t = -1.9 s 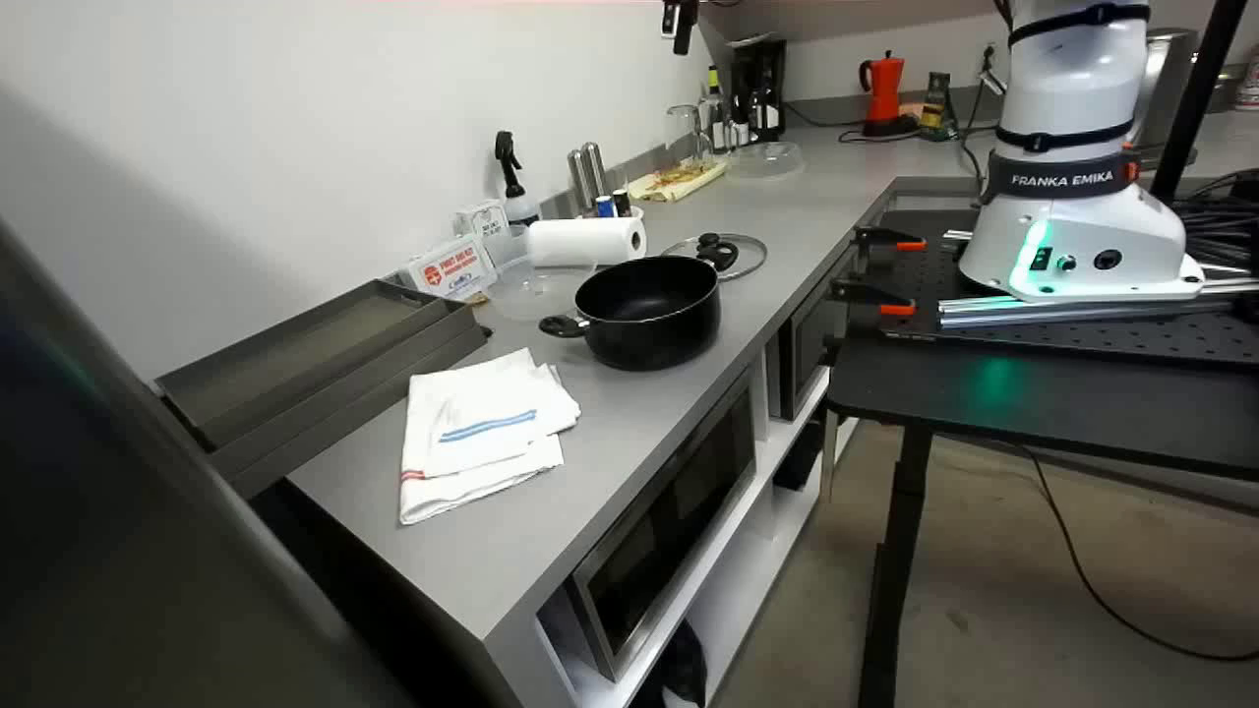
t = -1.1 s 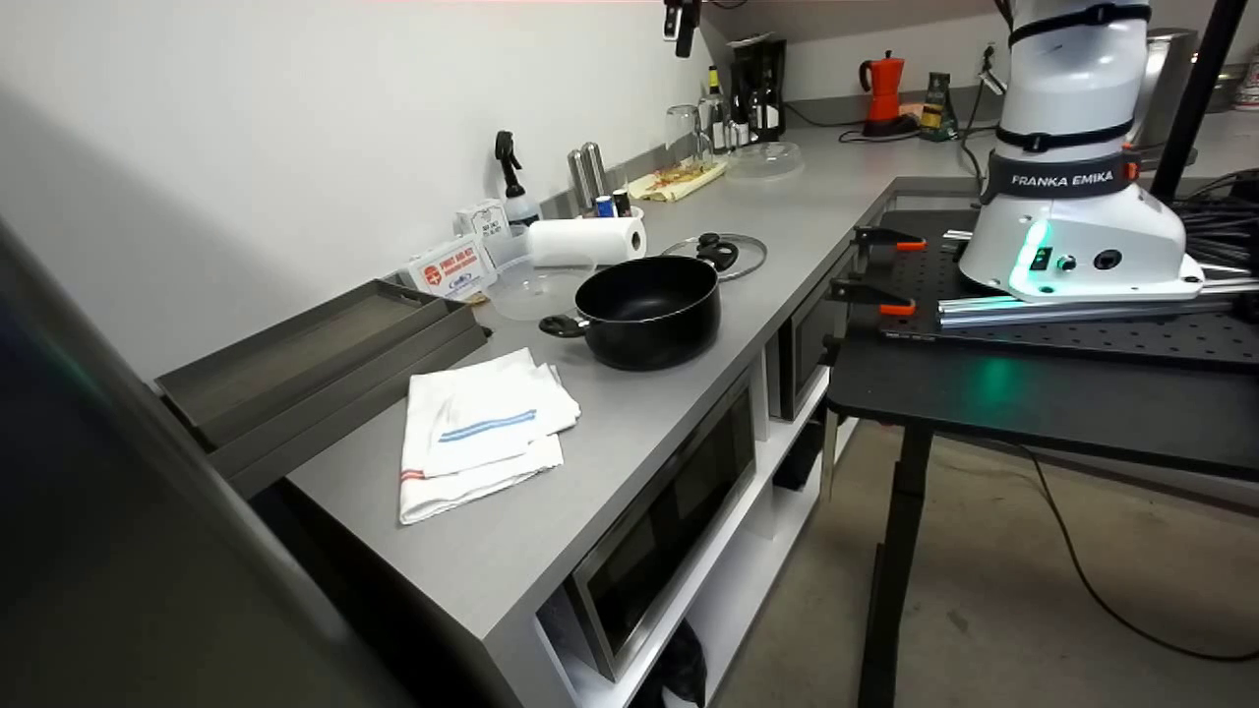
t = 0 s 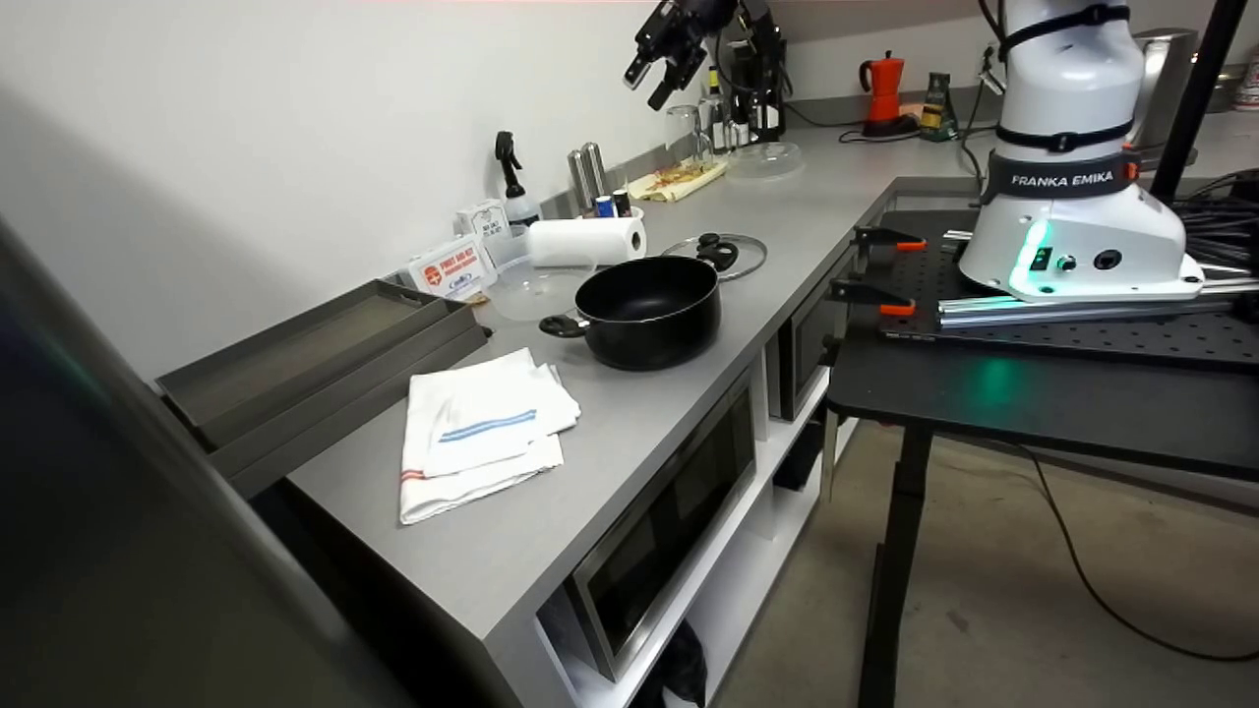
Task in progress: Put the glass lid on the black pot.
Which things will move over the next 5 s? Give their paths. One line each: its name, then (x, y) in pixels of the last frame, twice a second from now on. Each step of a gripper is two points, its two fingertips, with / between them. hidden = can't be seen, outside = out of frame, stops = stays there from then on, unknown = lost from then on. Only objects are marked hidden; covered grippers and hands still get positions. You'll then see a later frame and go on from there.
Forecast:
gripper: (650, 108)/(627, 89) (650, 105)/(627, 82) (650, 104)/(626, 81) (650, 104)/(626, 81) (650, 104)/(626, 81) (649, 101)/(622, 80) (661, 94)/(622, 82) (691, 132)/(650, 130) (725, 145)/(684, 148) (684, 105)/(642, 110) (666, 98)/(624, 104)

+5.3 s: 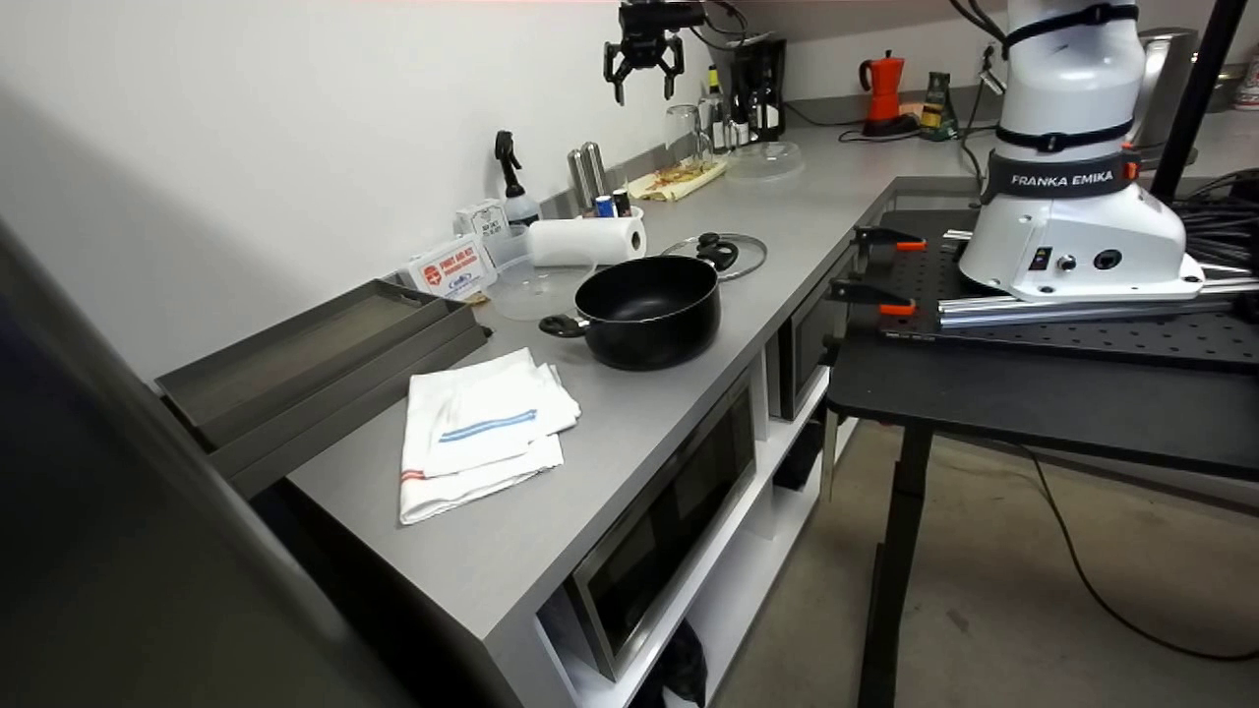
gripper: (665, 98)/(623, 104) (674, 116)/(632, 122) (684, 133)/(643, 143) (691, 157)/(652, 169) (701, 178)/(662, 189) (707, 198)/(669, 206) (713, 223)/(675, 230) (726, 228)/(688, 234) (731, 234)/(693, 241) (731, 243)/(695, 248) (720, 242)/(699, 246)

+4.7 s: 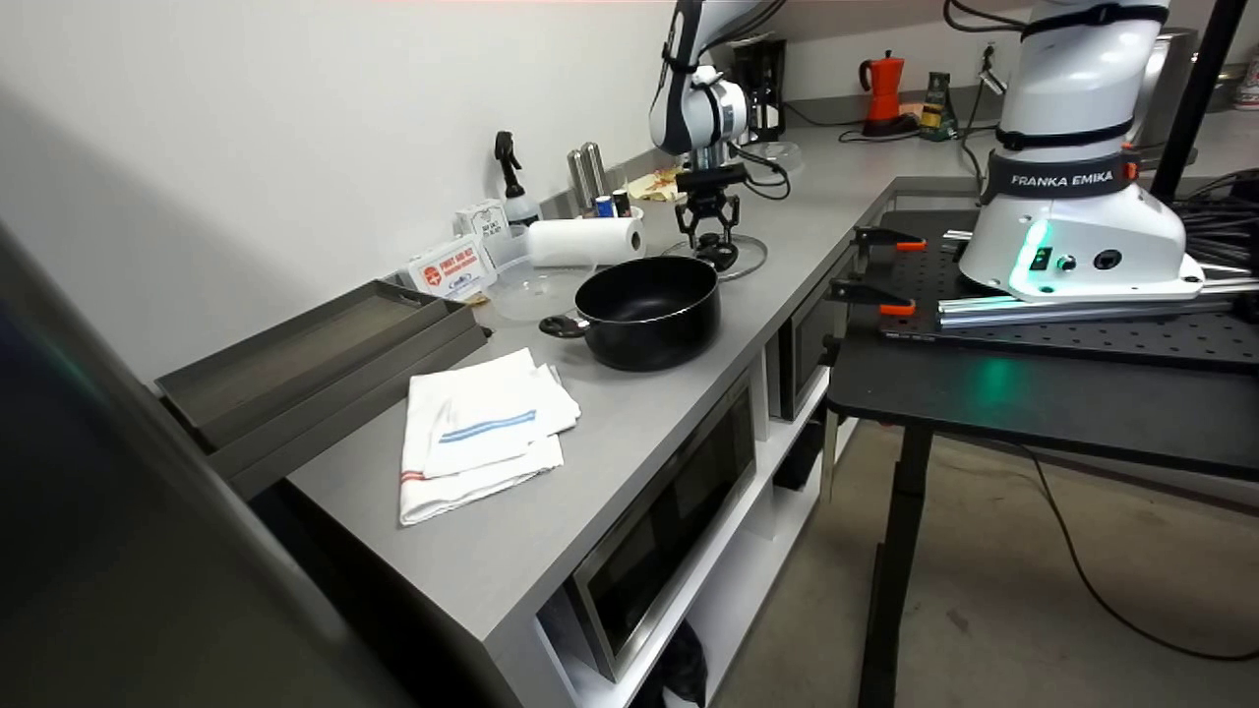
glass lid with black knob: (714, 256) (712, 255) (716, 250) (713, 222) (706, 189) (691, 169) (677, 171) (666, 182) (656, 194) (650, 209) (646, 229)
gripper: (727, 245)/(697, 249) (720, 243)/(700, 246) (723, 239)/(702, 243) (725, 211)/(704, 214) (718, 171)/(698, 176) (700, 149)/(681, 156) (682, 141)/(664, 152) (668, 146)/(651, 159) (657, 167)/(642, 181) (653, 187)/(639, 202) (649, 205)/(637, 221)

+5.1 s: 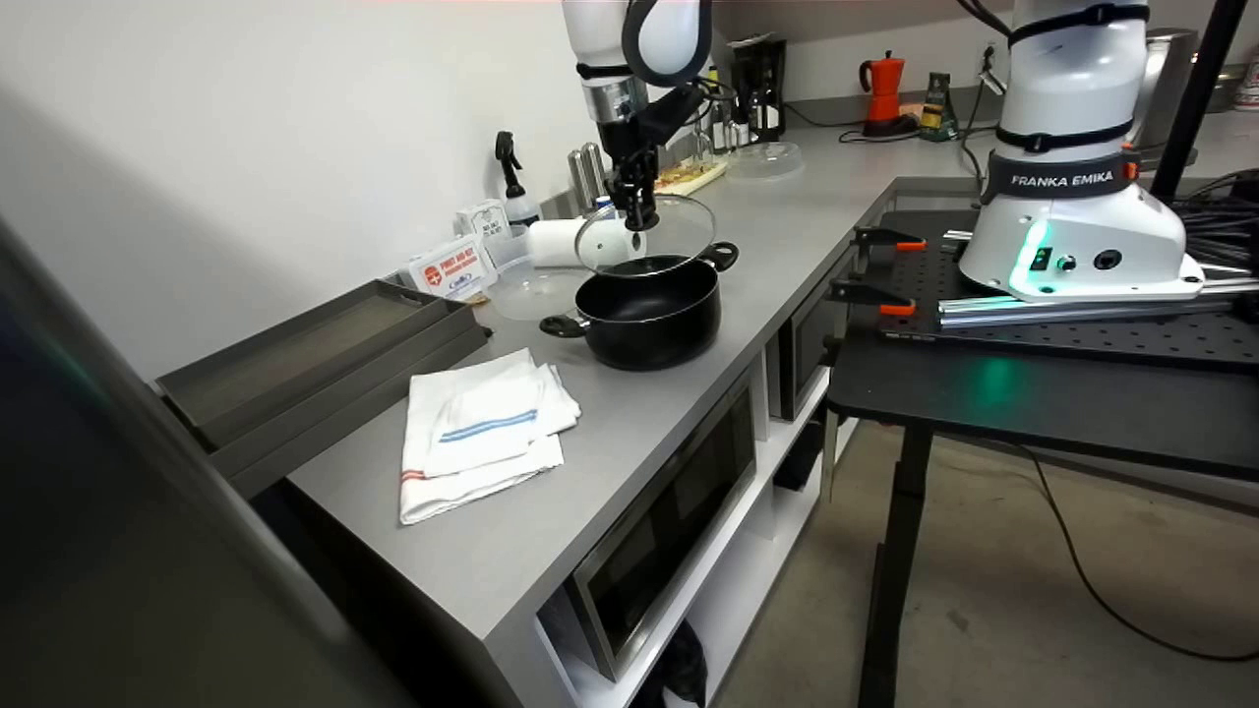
glass lid with black knob: (645, 234) (641, 245) (644, 258) (648, 271) (645, 276) (642, 281) stops
gripper: (648, 210)/(636, 225) (643, 223)/(632, 236) (647, 233)/(636, 246) (652, 251)/(642, 264) (649, 258)/(639, 271) (645, 259)/(636, 273) (641, 260)/(632, 274) (639, 260)/(629, 274) (637, 261)/(628, 274) stops

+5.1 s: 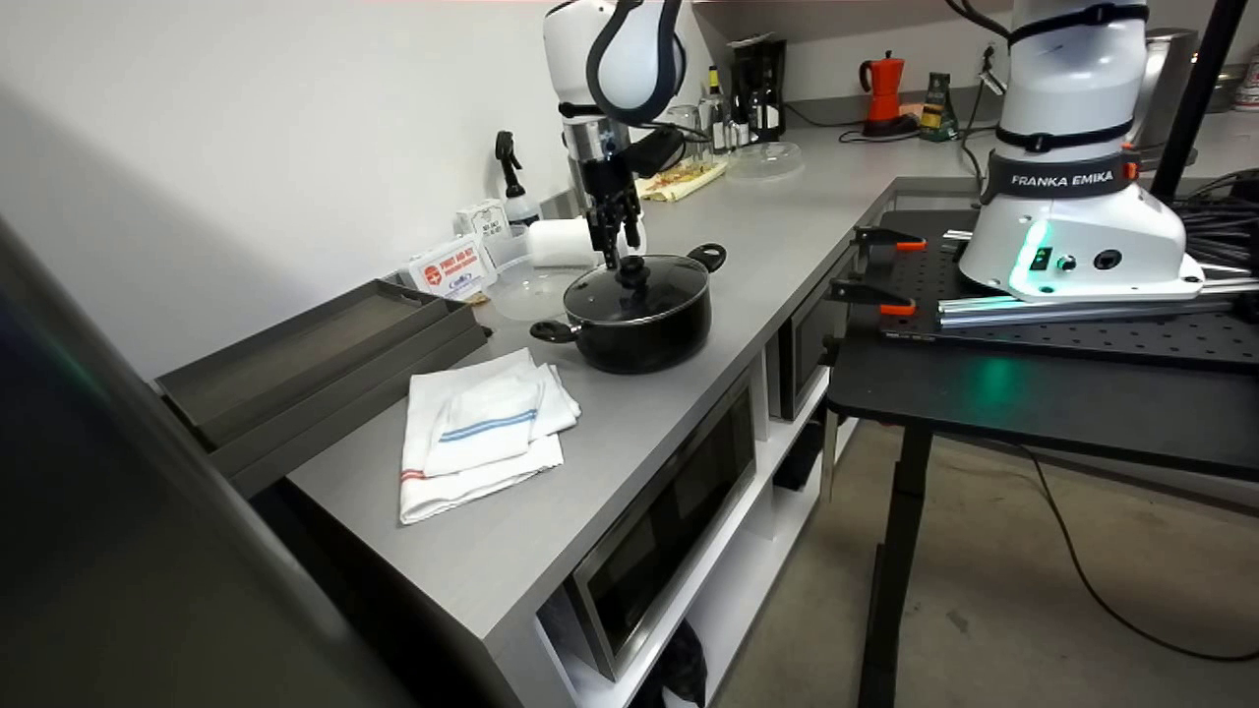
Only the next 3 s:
gripper: (632, 247)/(615, 270) (629, 242)/(610, 267) (626, 236)/(607, 260) (628, 208)/(608, 231) (643, 178)/(622, 203) (661, 158)/(639, 182) (662, 157)/(640, 181)

